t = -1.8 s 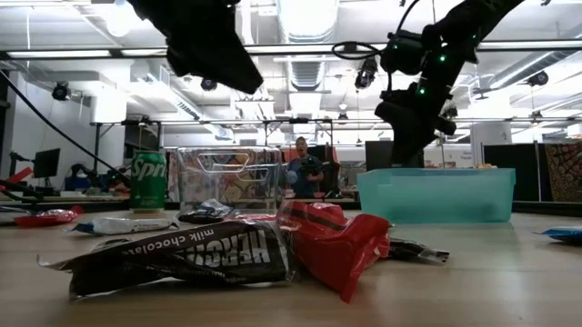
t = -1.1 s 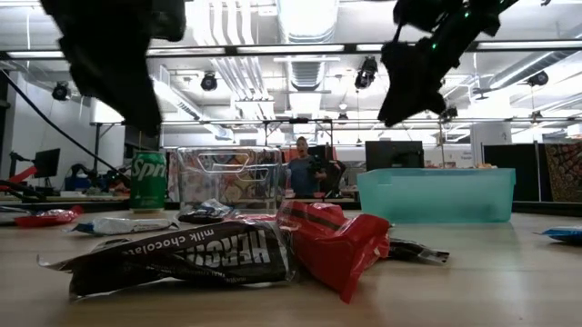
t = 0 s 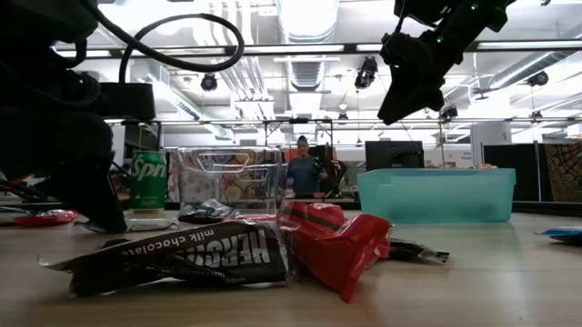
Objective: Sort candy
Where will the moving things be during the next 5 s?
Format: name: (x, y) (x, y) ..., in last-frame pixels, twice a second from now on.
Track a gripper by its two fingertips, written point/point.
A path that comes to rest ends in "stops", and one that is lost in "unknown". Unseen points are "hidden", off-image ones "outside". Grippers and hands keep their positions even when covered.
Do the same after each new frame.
white and blue candy bar: (127, 224) (141, 163) (233, 112) (221, 142) (216, 210) stops
blue and white candy bar: (569, 235) (569, 235) (569, 235) (569, 235) (569, 235) (569, 235) (569, 235) (567, 234) (554, 230) (473, 160) (374, 33)
robot's left gripper: (113, 230)/(113, 233) (144, 147)/(144, 146) (231, 113)/(231, 113) (222, 139)/(226, 139) (227, 131)/(235, 131) (237, 85)/(241, 80) (227, 63)/(229, 54) (231, 61)/(233, 54) (235, 57)/(238, 50) (265, 36)/(268, 27) (315, 23)/(322, 11)
robot's right gripper: (382, 117)/(386, 121) (383, 102)/(386, 108) (381, 92)/(384, 98) (381, 92)/(384, 99) (385, 85)/(387, 94) (457, 71)/(449, 87) outside outside outside/(574, 242) (483, 159)/(482, 159) outside/(351, 0)

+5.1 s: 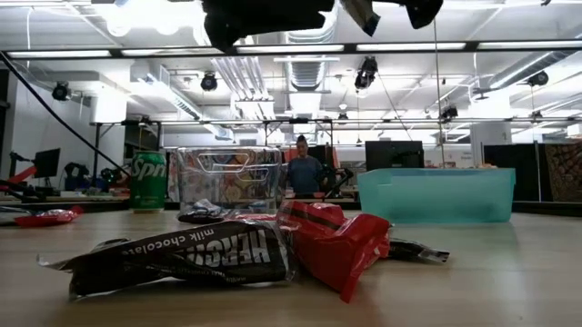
blue and white candy bar: (358, 10) (357, 15) (359, 16) (361, 16) (332, 34) (265, 95) (249, 119) (247, 133) (244, 179) (242, 207) (242, 207)
robot's left gripper: (321, 18)/(328, 4) (337, 6)/outside outside outside (323, 13)/(323, 13) (249, 99)/(249, 99) (240, 127)/(240, 127) (239, 126)/(242, 127) (241, 119)/(248, 119) (266, 44)/(269, 38) outside
robot's right gripper: outside outside (350, 6)/(350, 7) (350, 4)/(350, 11) outside/(367, 14) (382, 5)/(382, 21) (383, 10)/(384, 26) (383, 10)/(384, 27) outside/(391, 20) (476, 18)/(474, 67) outside

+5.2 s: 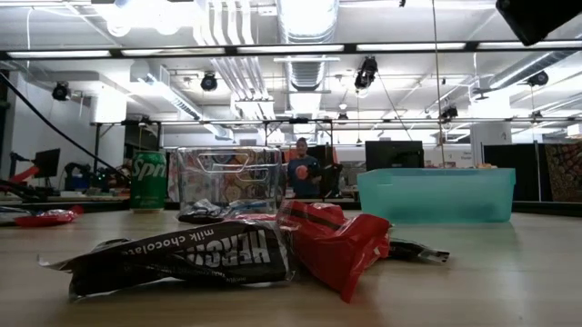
red candy bar: hidden hidden hidden (553, 173) (502, 169) (452, 166) (408, 163) hidden hidden hidden hidden
robot's left gripper: outside outside outside outside outside (269, 45)/(276, 40) (268, 39)/(275, 33) (262, 34)/(269, 23) (130, 110)/(139, 100) outside outside
robot's right gripper: outside outside outside (579, 115)/(579, 116) (439, 87)/(439, 87) (415, 140)/(415, 140) (407, 158)/(407, 158) (399, 166)/(407, 165) (376, 126)/(384, 128) (362, 110)/(368, 114) (365, 114)/(371, 118)

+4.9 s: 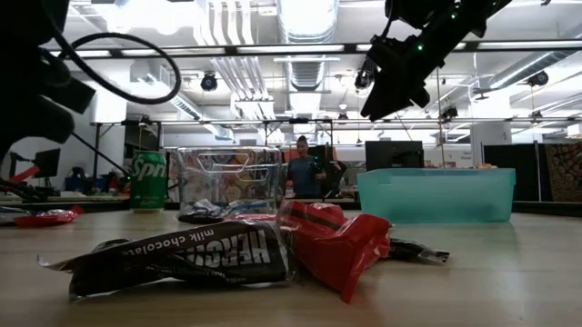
white and blue candy bar: hidden hidden hidden hidden (130, 90) (224, 41) (252, 124) (248, 144) (247, 210) stops
robot's left gripper: outside outside outside outside (177, 35)/(177, 35) (239, 33)/(239, 33) (257, 119)/(257, 119) (250, 138)/(251, 138) (250, 134)/(254, 133) (233, 110)/(236, 108) (209, 69)/(210, 63)
robot's right gripper: (365, 114)/(371, 118) (365, 114)/(371, 118) (367, 118)/(373, 122) (369, 121)/(375, 125) (368, 117)/(373, 121) (372, 75)/(375, 84) (383, 51)/(382, 63) (385, 57)/(384, 69) stops

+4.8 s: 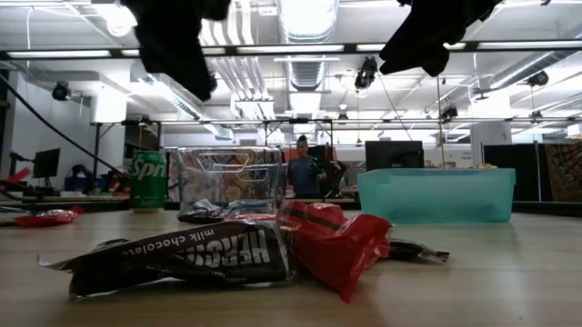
red candy bar: (261, 225) (261, 225) hidden hidden hidden (261, 178) (298, 92) (341, 85) (365, 76) (370, 71) (366, 89)
robot's left gripper: (201, 95)/(202, 90) (239, 77)/(242, 74) (272, 167)/(286, 175) (262, 211)/(274, 226) (261, 229)/(268, 236) (257, 169)/(260, 171) (296, 80)/(301, 80) (334, 82)/(341, 85) (354, 71)/(362, 74) (358, 62)/(367, 64) (349, 75)/(364, 78)
robot's right gripper: (385, 58)/(384, 70) (385, 58)/(385, 70) (386, 59)/(385, 71) (391, 72)/(390, 83) (392, 75)/(391, 86) (390, 75)/(389, 86) (382, 61)/(380, 78) (382, 50)/(380, 71) (385, 58)/(383, 78) (377, 60)/(375, 73) (379, 63)/(378, 64)

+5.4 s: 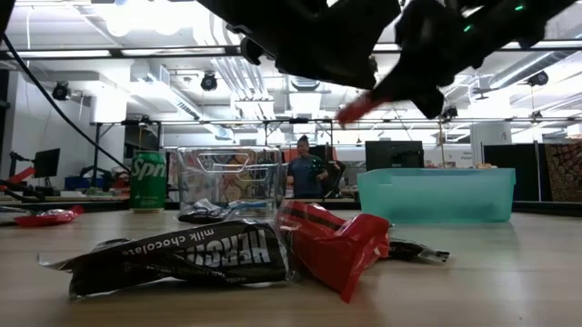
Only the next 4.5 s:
red candy bar: (363, 105) (402, 149) hidden hidden hidden hidden hidden hidden hidden hidden
white and blue candy bar: (7, 218) (7, 218) (7, 218) (7, 218) (7, 218) (7, 218) hidden hidden (161, 47) (208, 27)
robot's left gripper: (343, 77)/(364, 80) (331, 83)/(350, 88) (234, 103)/(239, 107) (136, 149)/(141, 144) (40, 189)/(61, 196) (43, 200)/(59, 207) outside/(1, 215) outside (92, 149)/(92, 149) outside
robot's right gripper: (373, 102)/(373, 103) (407, 142)/(407, 142) (390, 162)/(393, 162) (394, 167)/(402, 168) (391, 139)/(399, 142) (389, 134)/(396, 138) (388, 134)/(396, 138) (388, 134)/(396, 138) (381, 128)/(386, 133) (377, 47)/(369, 59)

